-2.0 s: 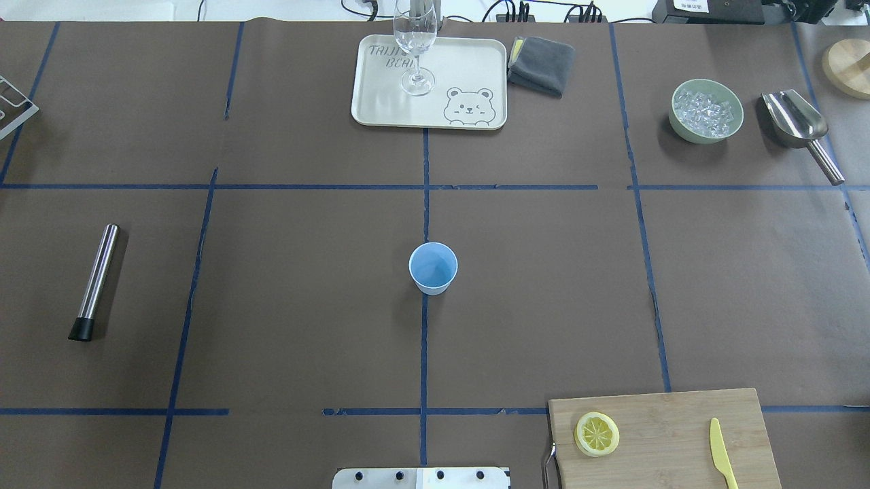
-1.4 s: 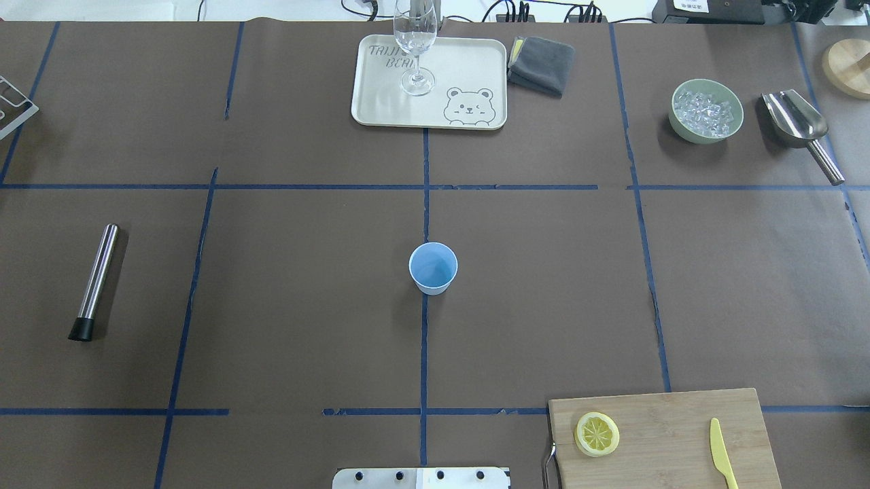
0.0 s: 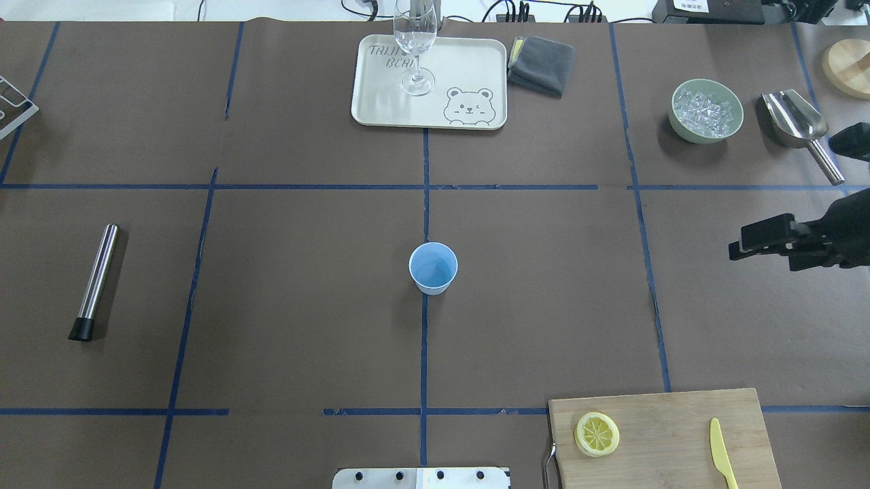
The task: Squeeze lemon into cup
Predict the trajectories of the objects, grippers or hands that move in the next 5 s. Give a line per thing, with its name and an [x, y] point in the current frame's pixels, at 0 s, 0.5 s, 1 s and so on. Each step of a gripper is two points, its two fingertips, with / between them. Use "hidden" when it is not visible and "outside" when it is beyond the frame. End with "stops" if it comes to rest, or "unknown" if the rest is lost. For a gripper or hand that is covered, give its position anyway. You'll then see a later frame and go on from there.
robot's right gripper: [734, 253]/[789, 263] [636, 334]/[693, 341] [598, 417]/[654, 419] [577, 435]/[632, 435] [577, 443]/[632, 442] [567, 448]/[622, 447] [564, 442]/[619, 441] [566, 437]/[621, 436] [570, 432]/[621, 432] [577, 426]/[612, 426] [583, 416]/[611, 417]

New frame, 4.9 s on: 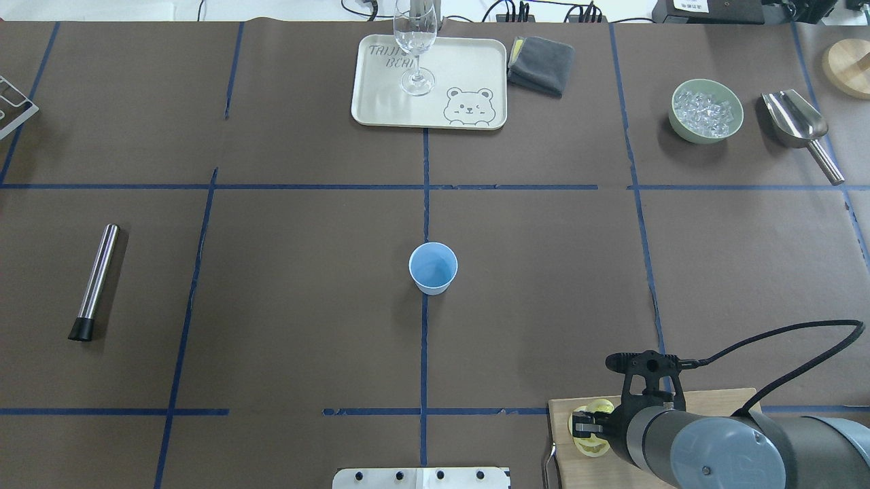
yellow lemon slice: [597, 420] [594, 405] [590, 391] [551, 341] [473, 252] [436, 226] [429, 255] [430, 266] [432, 273] stops
robot's right gripper: [582, 418]/[610, 419] [592, 413]/[612, 414] [572, 390]/[594, 392] [502, 303]/[525, 307] [455, 236]/[476, 240] [424, 218]/[448, 223] [416, 249]/[440, 254] [418, 261]/[444, 265] [406, 258]/[457, 266] [427, 236]/[483, 246] [519, 195]/[576, 198]

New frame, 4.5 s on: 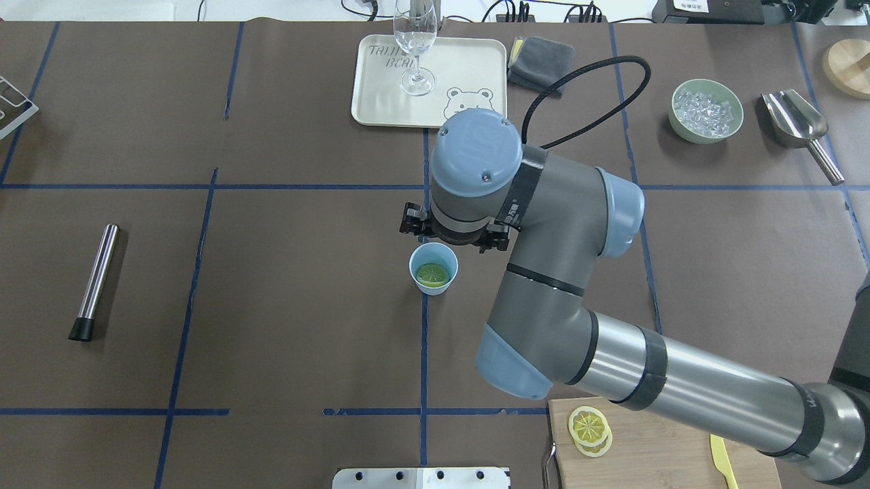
robot's left gripper: outside outside [6, 190]/[57, 201] [67, 228]/[116, 237] [65, 234]/[114, 241] [62, 241]/[111, 247] [70, 239]/[118, 245] [75, 241]/[123, 247] [78, 243]/[124, 250] [86, 247]/[120, 251] [97, 249]/[113, 251]
robot's right gripper: [424, 238]/[480, 248] [515, 197]/[572, 201] [631, 155]/[688, 150] [737, 129]/[791, 124] [818, 126]/[867, 122] [831, 136]/outside stops

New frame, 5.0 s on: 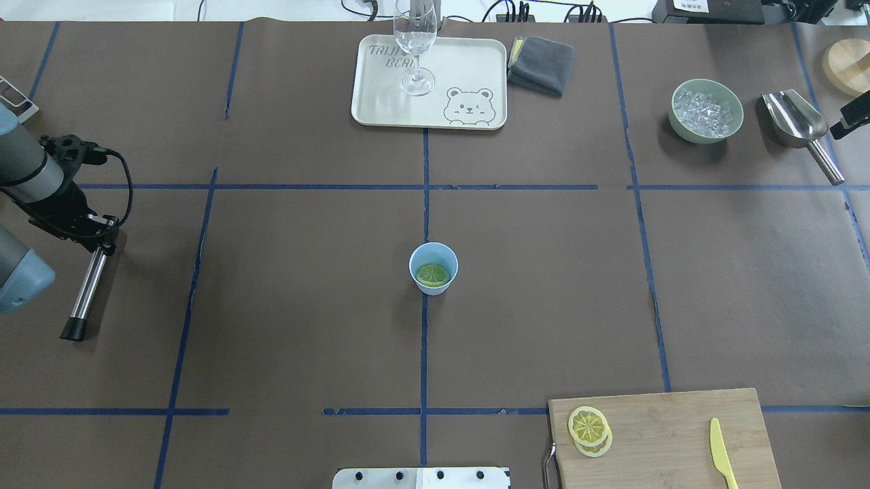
steel muddler with black tip: [90, 283] [96, 268] [128, 210] [180, 154] [271, 128] [355, 115] [401, 114] [410, 148] [415, 176] [422, 203] [431, 229]
robot's left gripper: [98, 249]/[113, 251] [104, 233]/[120, 235] [138, 157]/[155, 161] [213, 94]/[233, 96] [292, 83]/[312, 85] [348, 61]/[369, 63] [386, 69]/[407, 70] [393, 119]/[414, 123] [396, 154]/[417, 158] [410, 175]/[430, 180] [423, 202]/[443, 207]
robot's right gripper: [834, 135]/outside [837, 134]/outside [850, 128]/outside [862, 124]/outside outside outside outside outside outside outside outside

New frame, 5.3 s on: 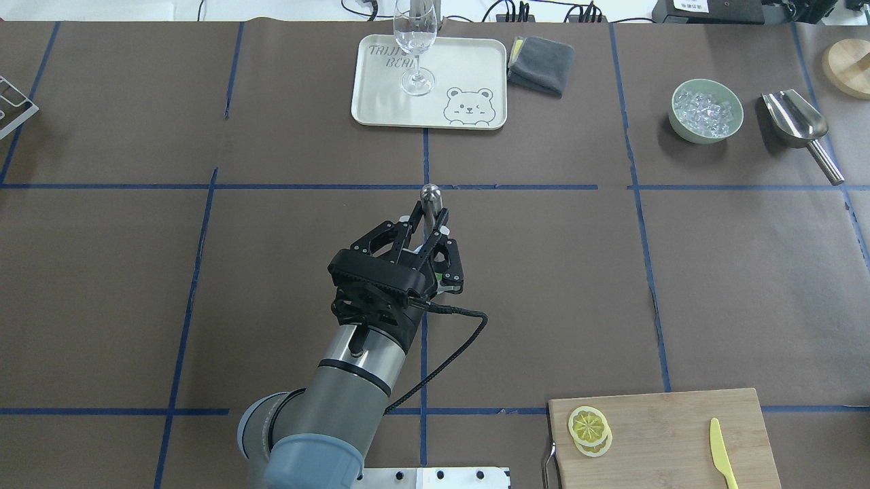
steel muddler with black tip: [434, 235] [433, 238] [432, 241] [431, 244] [430, 247] [432, 242] [431, 207] [413, 148] [382, 130] [293, 116] [198, 131]
robot's left gripper: [425, 205]/[445, 211] [425, 209]/[445, 215] [425, 211]/[444, 217] [423, 217]/[442, 223] [420, 224]/[438, 230] [428, 215]/[447, 221] [423, 175]/[443, 183] [400, 118]/[420, 128] [354, 90]/[372, 104] [288, 75]/[304, 90] [193, 93]/[207, 108]

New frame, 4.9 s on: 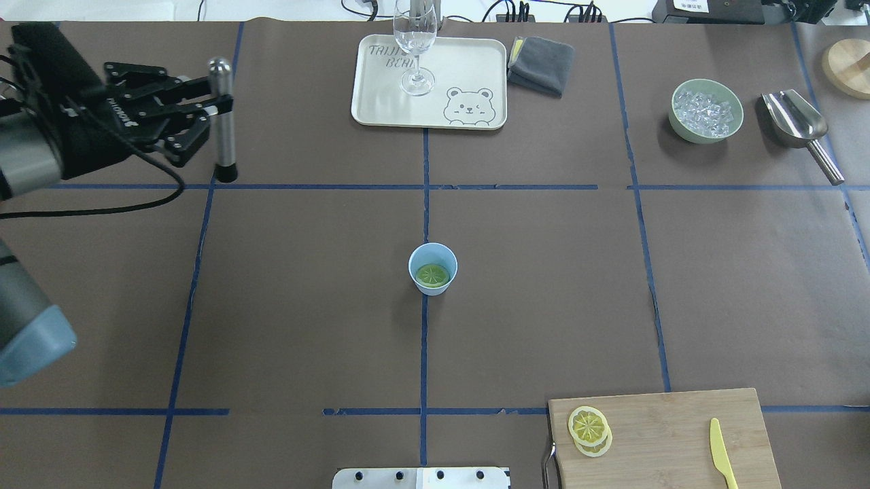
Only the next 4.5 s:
steel muddler with black tip: [223, 121] [131, 163] [83, 190] [54, 211] [48, 226] [92, 263] [102, 276] stops
robot's left gripper: [220, 84]/[234, 100] [118, 140]/[128, 153] [71, 149]/[85, 158] [57, 160]/[74, 166] [53, 187]/[70, 190] [95, 227]/[111, 228] [107, 241]/[123, 243] [106, 244]/[121, 246] [90, 240]/[132, 244] [63, 199]/[118, 203]

